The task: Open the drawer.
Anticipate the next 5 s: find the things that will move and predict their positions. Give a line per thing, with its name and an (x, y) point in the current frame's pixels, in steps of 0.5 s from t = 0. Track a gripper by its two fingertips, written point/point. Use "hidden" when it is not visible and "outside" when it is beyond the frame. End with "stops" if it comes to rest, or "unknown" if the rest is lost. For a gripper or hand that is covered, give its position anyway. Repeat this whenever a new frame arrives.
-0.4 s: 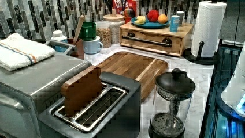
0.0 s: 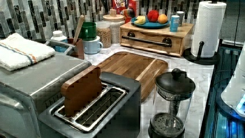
black robot gripper: (108, 11)/(123, 8) (116, 20)/(129, 15) (124, 28)/(136, 22) (127, 29)/(138, 24) (131, 27)/(139, 21) (134, 27)/(142, 22) (137, 35)/(145, 29) (140, 47)/(148, 40) (141, 51)/(149, 44) (140, 51)/(149, 44) (138, 51)/(149, 45)

